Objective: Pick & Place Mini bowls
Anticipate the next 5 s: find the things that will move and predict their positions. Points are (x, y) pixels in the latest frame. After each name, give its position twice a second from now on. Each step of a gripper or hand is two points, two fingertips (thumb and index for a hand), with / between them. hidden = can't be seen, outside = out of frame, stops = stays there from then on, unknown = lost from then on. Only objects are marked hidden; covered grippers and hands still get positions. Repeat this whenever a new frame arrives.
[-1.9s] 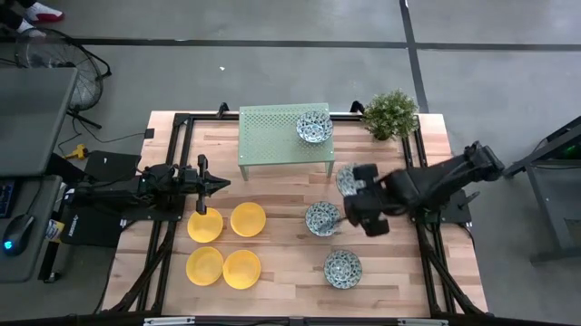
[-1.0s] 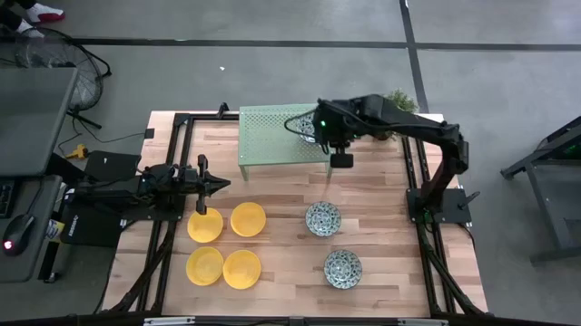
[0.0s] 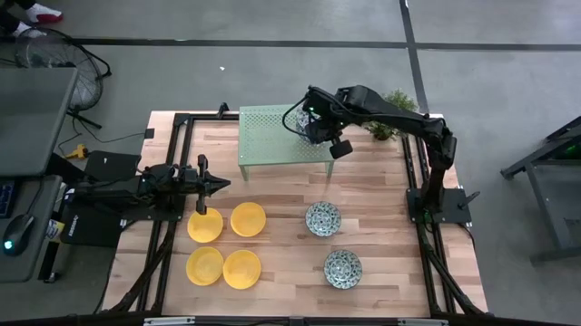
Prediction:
robot's right gripper: (321, 133)/(321, 133) (320, 136)/(320, 136) (319, 136)/(318, 136) (319, 138)/(318, 134) (319, 137)/(318, 132) (319, 136)/(318, 132) (319, 138)/(319, 137) (318, 141)/(318, 141) (317, 140)/(315, 136) (319, 141)/(317, 133) (333, 158)/(331, 150)

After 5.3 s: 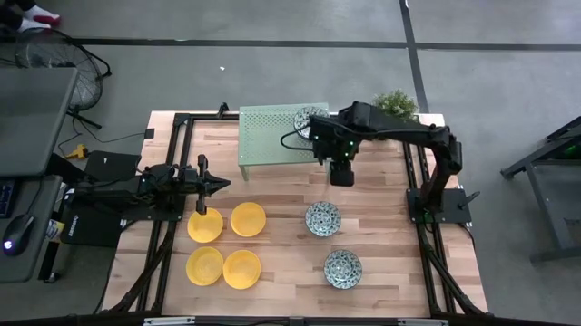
blue patterned bowl: (323, 219) (323, 219) (323, 219) (323, 219) (323, 219) (323, 219) (324, 219) (323, 220) (322, 222) (324, 216) (328, 190)
robot's right gripper: (336, 170)/(336, 162) (344, 191)/(346, 183) (350, 214)/(353, 208) (341, 213)/(347, 210) (333, 220)/(345, 216) (330, 219)/(341, 215) (332, 219)/(340, 217) (335, 218)/(337, 218) (336, 219)/(336, 219) (335, 215)/(335, 214) (338, 186)/(339, 185)

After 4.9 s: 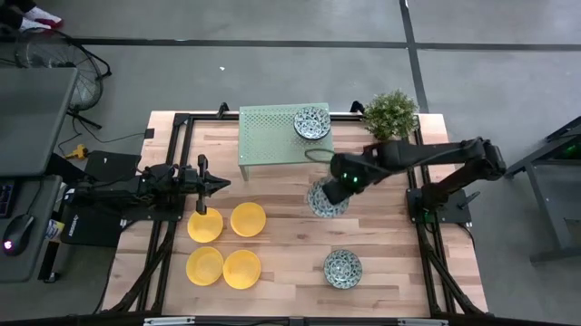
blue patterned bowl: (328, 197) (328, 159) (328, 131) (318, 115) (313, 115) (313, 119) stops
human hand: outside outside outside outside (356, 324)/(382, 324) (354, 324)/(380, 323) (354, 324)/(381, 323) (356, 324)/(385, 323) (358, 324)/(387, 324) (361, 324)/(389, 324) (367, 324)/(395, 324)
robot's right gripper: (339, 193)/(339, 193) (337, 154)/(337, 154) (337, 128)/(337, 128) (326, 114)/(326, 114) (324, 118)/(324, 118) (324, 122)/(325, 122) (323, 121)/(326, 121) (322, 119)/(326, 119) (322, 117)/(326, 118) (319, 117)/(329, 118) (325, 114)/(335, 114)

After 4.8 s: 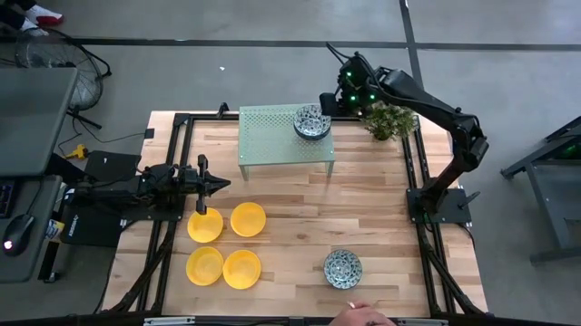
robot's right gripper: (322, 114)/(332, 114) (329, 119)/(338, 115) (332, 120)/(333, 120) (319, 120)/(319, 120) (320, 119)/(320, 119) (323, 117)/(323, 117) (340, 148)/(340, 148) (355, 194)/(355, 194) (366, 230)/(366, 230) (363, 257)/(364, 256) (355, 264)/(363, 259)

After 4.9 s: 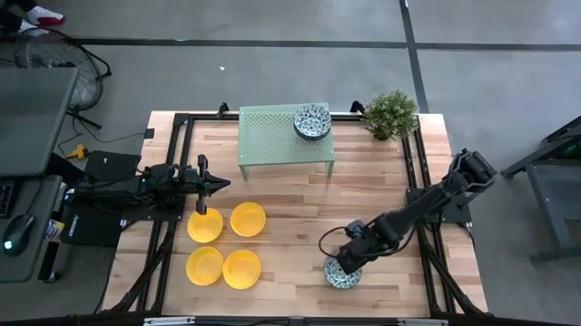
blue patterned bowl: (343, 269) (343, 269) (343, 269) (341, 268) (337, 266) (328, 246) (331, 199) (328, 152) (321, 114) (310, 109) (315, 114)
robot's right gripper: (356, 263)/(364, 258) (352, 264)/(360, 259) (348, 265)/(355, 261) (351, 264)/(352, 263) (348, 260)/(348, 260) (338, 240)/(338, 240) (335, 196)/(335, 196) (348, 142)/(349, 142) (331, 112)/(331, 112) (320, 111)/(320, 111) (326, 116)/(326, 116)

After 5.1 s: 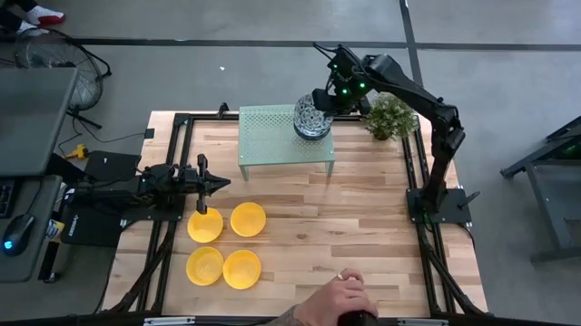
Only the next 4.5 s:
human hand: (347, 324)/(378, 315) (350, 324)/(377, 309) (353, 324)/(376, 305) (351, 324)/(378, 307) (350, 324)/(380, 308) (354, 324)/(385, 313) (359, 324)/(387, 320) (361, 324)/(383, 323) outside outside
robot's right gripper: (326, 116)/(326, 116) (325, 117)/(326, 117) (326, 116)/(327, 116) (324, 115)/(328, 115) (322, 111)/(328, 111) (323, 110)/(329, 110) (328, 106)/(333, 106) (341, 109)/(343, 107) (334, 111)/(334, 111) (326, 107)/(326, 107)

